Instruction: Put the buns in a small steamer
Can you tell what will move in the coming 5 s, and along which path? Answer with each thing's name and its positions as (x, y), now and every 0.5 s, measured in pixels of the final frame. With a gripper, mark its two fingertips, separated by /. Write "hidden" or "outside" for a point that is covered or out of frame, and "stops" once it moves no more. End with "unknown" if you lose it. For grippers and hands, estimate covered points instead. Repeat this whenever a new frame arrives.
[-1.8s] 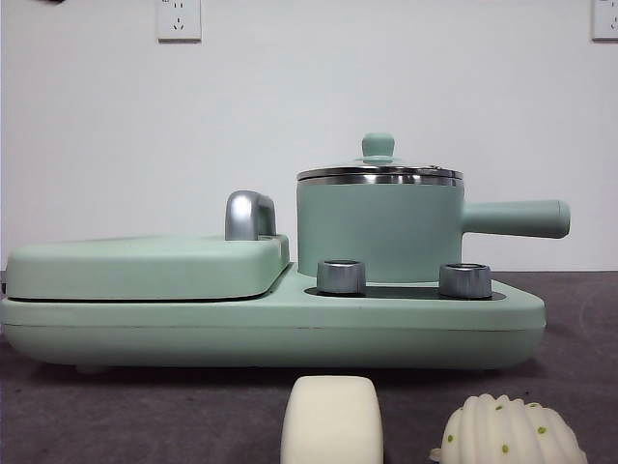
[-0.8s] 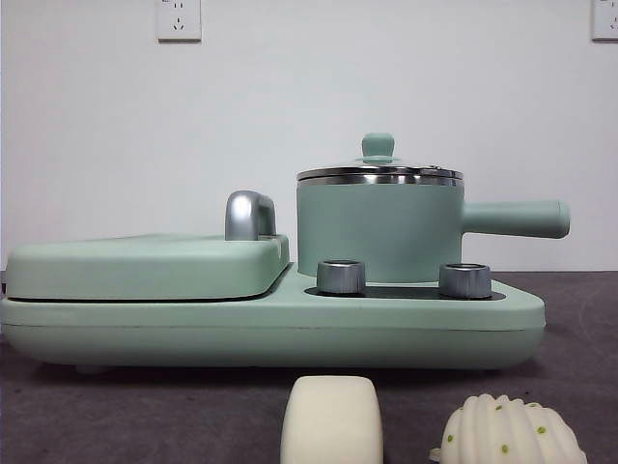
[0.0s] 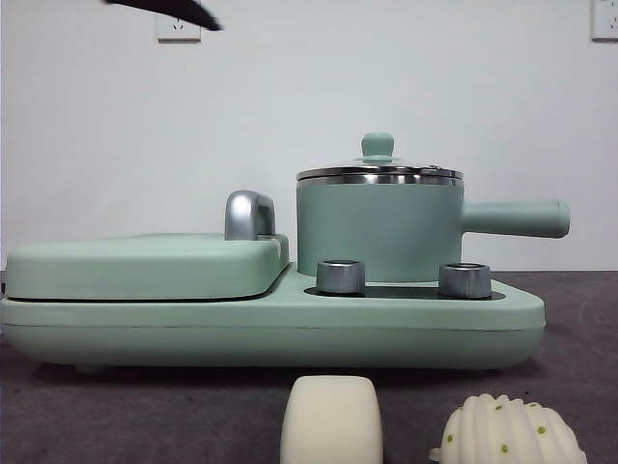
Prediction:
glass lid with green knob: (380, 162) (380, 162) (380, 162) (380, 162) (377, 143) (368, 113) (237, 87) (152, 94) stops
smooth white bun: (332, 424) (332, 424) (332, 424) (332, 424) (332, 424) (332, 424) (332, 424) (332, 424) (327, 424) (332, 423) (347, 329)
left gripper: (221, 29)/(270, 0) (309, 68)/(367, 14) (349, 131)/(406, 101) (361, 157)/(405, 147) (359, 134)/(395, 131) (352, 98)/(386, 94) (226, 71)/(256, 68) (144, 80)/(172, 79) stops
right gripper: outside outside outside outside outside outside (480, 48)/(570, 127) (320, 214)/(475, 291) (225, 383)/(397, 400) (254, 450)/(378, 448) (307, 363)/(385, 359)

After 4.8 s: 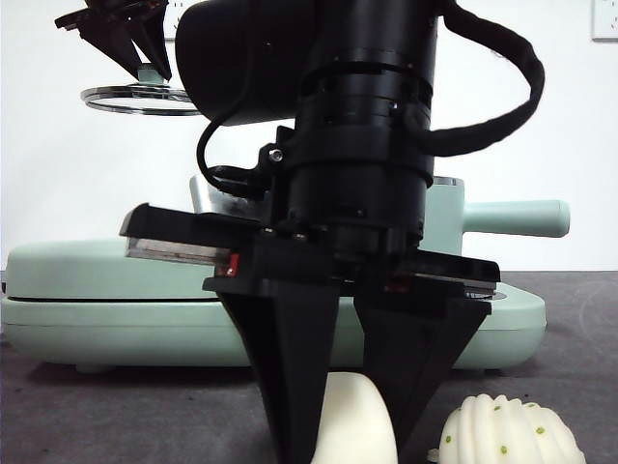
smooth white bun: (346, 423) (348, 213) (351, 149) hidden hidden hidden hidden hidden hidden hidden hidden
ridged bun with green specks: (509, 437) (509, 437) (509, 437) (509, 437) (509, 437) (509, 437) (509, 437) (509, 437) (509, 437) (510, 437) (512, 323)
right gripper: (298, 462)/(389, 462) (318, 238)/(379, 233) (331, 175)/(371, 172) (338, 211)/(376, 211) (330, 212)/(374, 213) (333, 174)/(394, 183) (405, 60)/(471, 85) (469, 159)/(559, 180) (434, 372)/(561, 345) (448, 461)/(559, 430) (468, 350)/(548, 320)

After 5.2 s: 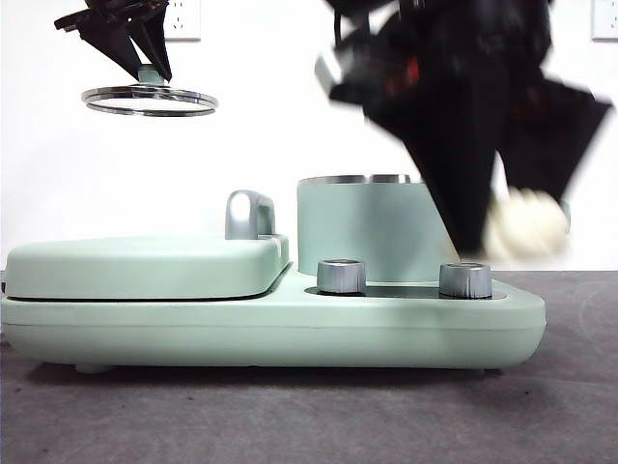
glass lid with green knob: (149, 94) (149, 94) (149, 94) (149, 94) (149, 94) (160, 94) (216, 90) (308, 93) (361, 128) (377, 155) (381, 161)
ridged bun with green specks: (513, 226) (405, 131) (402, 182) hidden hidden hidden hidden hidden hidden hidden hidden
left gripper: (140, 81)/(170, 80) (140, 81)/(170, 80) (140, 81)/(170, 80) (140, 81)/(170, 80) (140, 81)/(170, 80) (151, 81)/(181, 80) (203, 73)/(235, 72) (290, 73)/(329, 71) (343, 111)/(382, 108) (361, 145)/(397, 142) (366, 153)/(401, 150)
right gripper: (467, 253)/(541, 217) (378, 140)/(432, 132) (374, 196)/(419, 193) (368, 217)/(418, 215) (365, 174)/(427, 177) (373, 90)/(429, 102) outside outside outside outside outside

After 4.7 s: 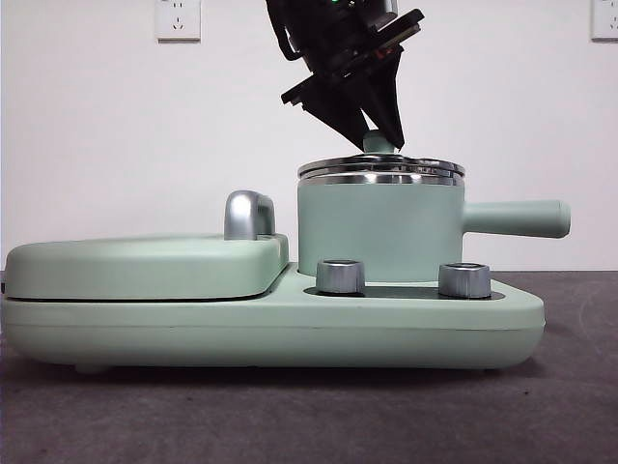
left gripper: (365, 152)/(401, 149) (366, 153)/(401, 151) (356, 160)/(417, 144) outside (106, 37)/(126, 0) (108, 51)/(123, 31) (107, 46)/(121, 32) outside outside outside outside

